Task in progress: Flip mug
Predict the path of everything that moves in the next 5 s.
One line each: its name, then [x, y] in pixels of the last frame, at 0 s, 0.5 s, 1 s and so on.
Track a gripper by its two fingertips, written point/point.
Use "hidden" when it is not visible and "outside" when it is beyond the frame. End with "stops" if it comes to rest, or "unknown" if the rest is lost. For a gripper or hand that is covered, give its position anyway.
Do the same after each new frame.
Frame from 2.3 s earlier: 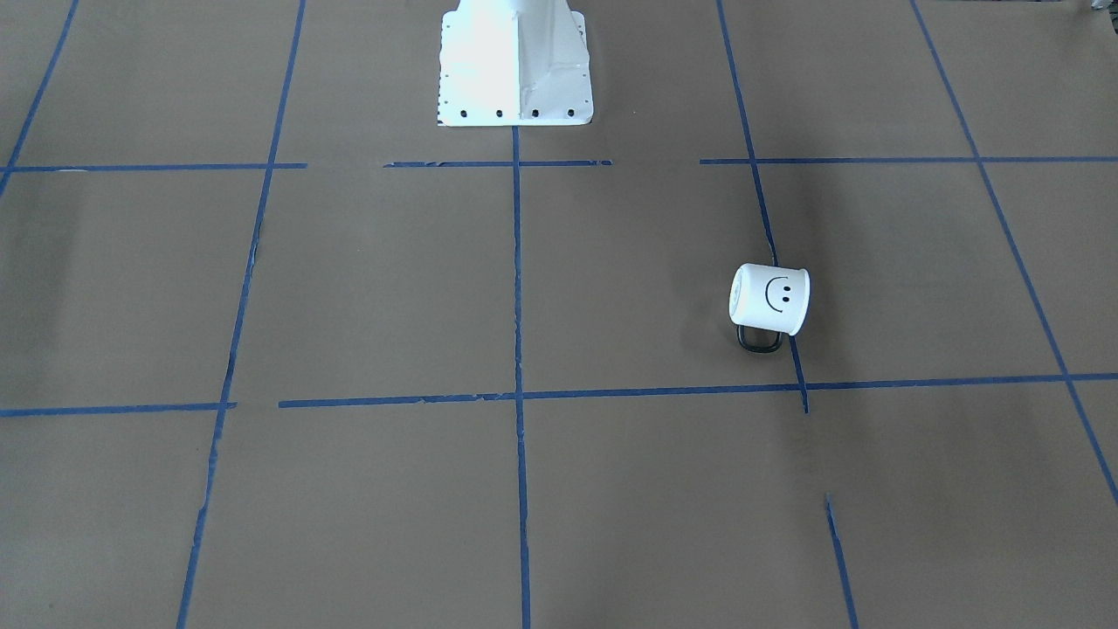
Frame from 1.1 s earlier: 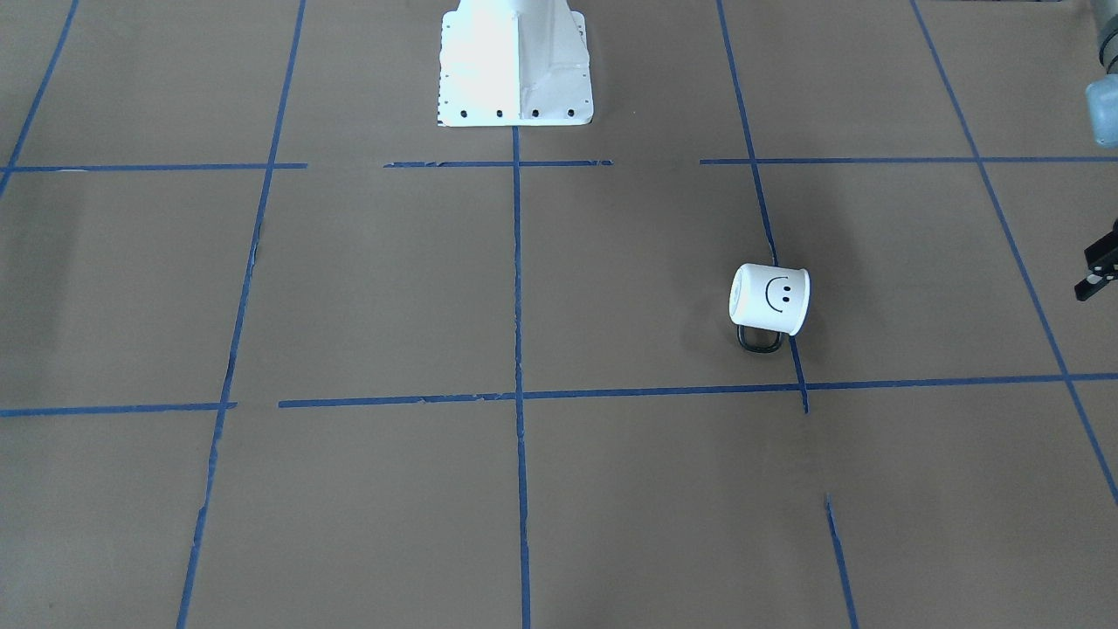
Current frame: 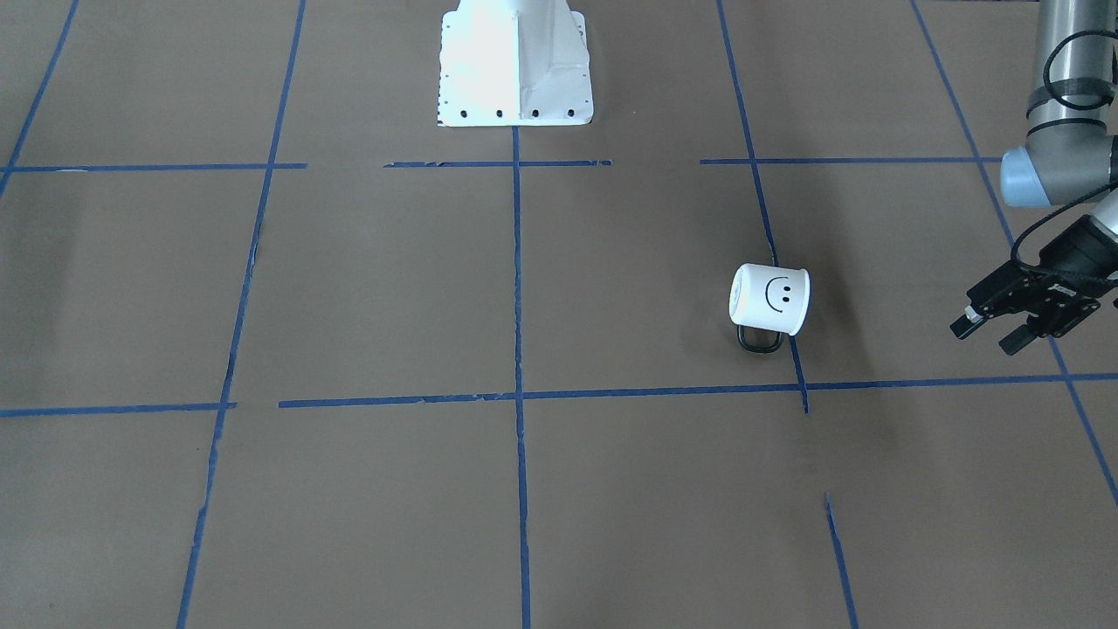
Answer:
white smiley mug with black handle: [769, 302] [769, 302] [769, 302] [769, 302] [769, 302] [769, 302] [767, 302] [762, 300] [751, 296] [728, 288] [671, 287]
robot's left gripper: [1003, 350]/[956, 335] [946, 339]/[914, 327] [869, 331]/[840, 316] [826, 319]/[796, 302] [806, 309]/[776, 290] [796, 300]/[769, 282] [788, 298]/[766, 284] [780, 296]/[761, 283] [756, 285]/[752, 282] [730, 274]/[727, 272] [674, 275]/[672, 273]

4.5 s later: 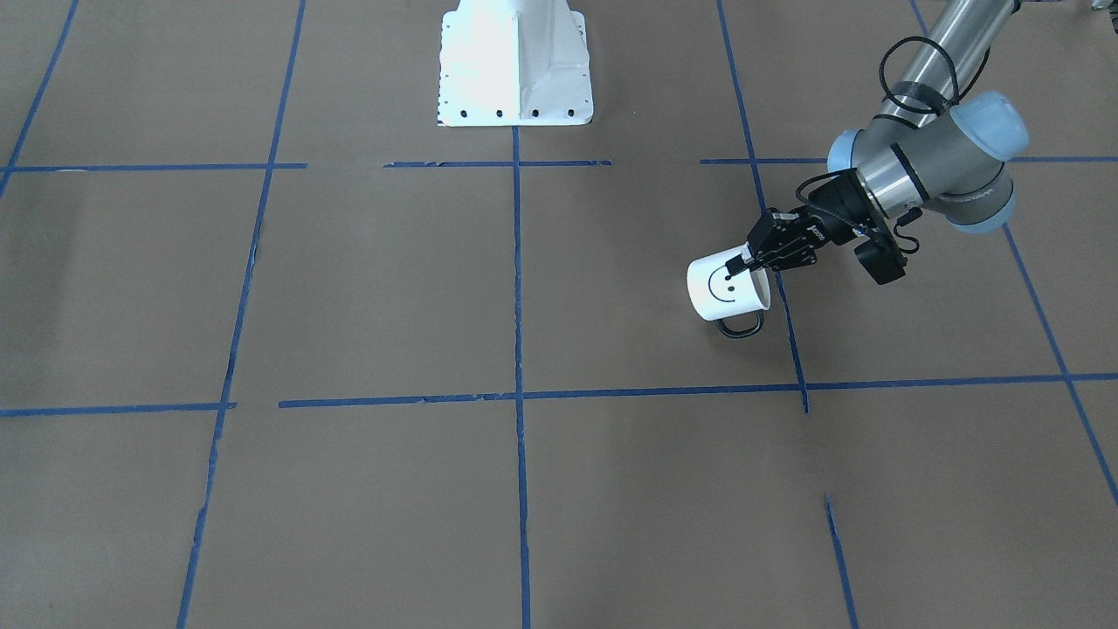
white smiley mug with black handle: [728, 288] [671, 287] [613, 287] [576, 284] [543, 280] [527, 280] [531, 281] [529, 276] stops
robot's left gripper: [730, 274]/[727, 272] [674, 275]/[672, 273] [602, 277]/[599, 276] [546, 282]/[542, 282] [518, 270]/[513, 270] [495, 280]/[490, 280] [504, 279]/[500, 279] [502, 273]/[496, 273] [517, 266]/[472, 264] [570, 269]/[504, 259] [667, 279]/[595, 264]

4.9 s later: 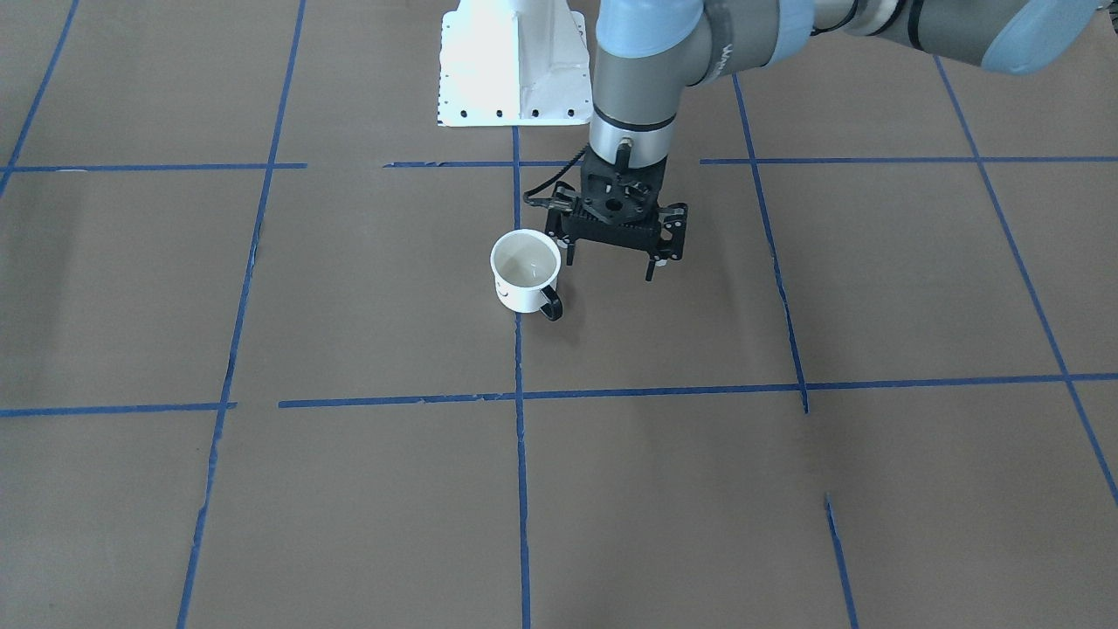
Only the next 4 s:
robot's left gripper: [647, 278]/[576, 263] [794, 309]/[716, 286] [991, 334]/[908, 300] [1066, 331]/[983, 300] outside/[1067, 304] outside outside outside outside

